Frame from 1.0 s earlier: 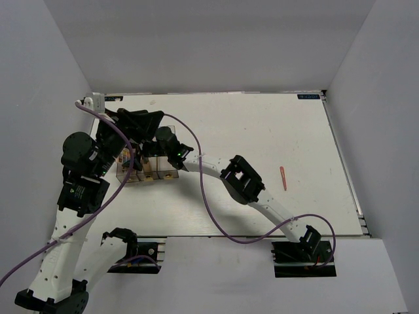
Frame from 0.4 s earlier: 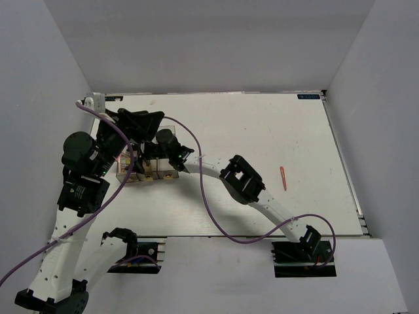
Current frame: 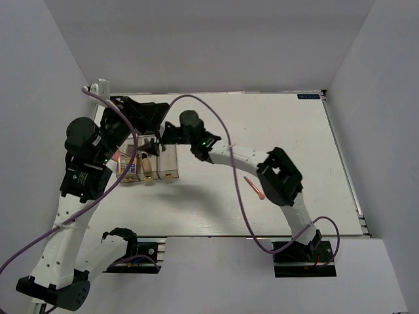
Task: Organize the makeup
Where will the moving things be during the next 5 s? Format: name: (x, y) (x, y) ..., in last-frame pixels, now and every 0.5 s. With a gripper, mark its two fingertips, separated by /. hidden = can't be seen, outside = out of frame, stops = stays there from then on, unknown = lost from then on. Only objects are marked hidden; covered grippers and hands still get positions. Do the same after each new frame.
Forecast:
pink makeup brush with wide head: (254, 188) (254, 188) (254, 188) (254, 188) (254, 188) (254, 188) (253, 191) (240, 207) (221, 204) (194, 167) (168, 131)
robot's left gripper: (156, 103)/(168, 103) (197, 116)/(198, 116) (236, 162)/(236, 162) (244, 179)/(253, 175) (244, 186)/(252, 181) (247, 187)/(256, 182) (246, 193)/(254, 189) (232, 206)/(238, 203) (216, 201)/(218, 200) (199, 144)/(200, 144) (165, 126)/(166, 126)
robot's right gripper: (137, 147)/(138, 134) (232, 113)/(232, 113) (270, 130)/(285, 125) (278, 142)/(289, 141) (281, 144)/(291, 144) (281, 146)/(291, 146) stops

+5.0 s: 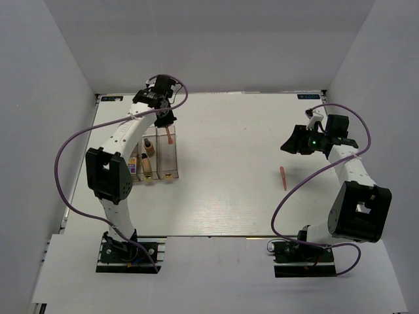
pink makeup brush with wide head: (168, 131) (166, 141) (166, 146) stops
thin pink makeup brush: (283, 178) (283, 178) (283, 178) (283, 178) (284, 178) (250, 152) (198, 138) (168, 141) (161, 146) (161, 153) (161, 153)
robot's left gripper: (166, 126)/(167, 125) (161, 143)/(168, 142) (162, 140)/(177, 138) (167, 128)/(186, 124) (160, 133)/(179, 128) (153, 132)/(172, 126) (144, 132)/(163, 125) (140, 136)/(159, 128) (140, 139)/(159, 130) (145, 139)/(163, 130) (159, 140)/(176, 135)
robot's right gripper: (281, 147)/(290, 147) (280, 149)/(291, 149) (282, 162)/(295, 162) (281, 174)/(289, 172) (282, 177)/(285, 176) (265, 154)/(265, 154) (190, 140)/(191, 139) (158, 136)/(159, 135) (158, 139)/(163, 135) (171, 128)/(180, 121) (223, 124)/(236, 112)

